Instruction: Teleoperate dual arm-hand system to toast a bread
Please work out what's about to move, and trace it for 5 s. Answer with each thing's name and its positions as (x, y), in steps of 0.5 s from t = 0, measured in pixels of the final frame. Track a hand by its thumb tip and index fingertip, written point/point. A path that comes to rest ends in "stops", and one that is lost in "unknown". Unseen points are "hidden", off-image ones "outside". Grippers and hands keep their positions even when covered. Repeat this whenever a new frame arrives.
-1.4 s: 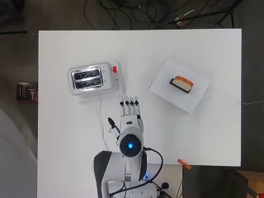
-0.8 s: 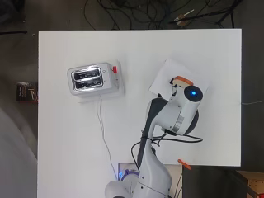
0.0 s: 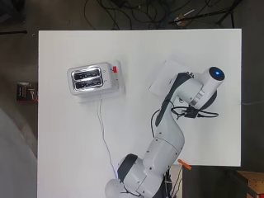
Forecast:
bread slice with orange crust: hidden hidden (142, 66) (84, 75) (83, 72) (88, 70) (89, 70) (88, 73) stops
five-fingered robot hand: (181, 88)/(185, 79) (161, 80)/(164, 70) (141, 72)/(143, 62) (84, 80)/(81, 71) (84, 77)/(81, 68) (89, 75)/(87, 65) (94, 77)/(92, 65) (111, 76)/(113, 63) (125, 78)/(126, 67) (117, 78)/(118, 68) (120, 78)/(120, 68)

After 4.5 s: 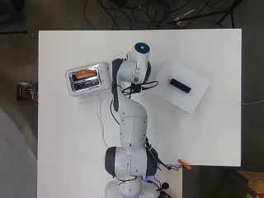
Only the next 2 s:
five-fingered robot hand: (117, 78)/(118, 68) (120, 78)/(120, 68) (118, 78)/(118, 68) (117, 76)/(118, 63) (115, 70)/(121, 52)

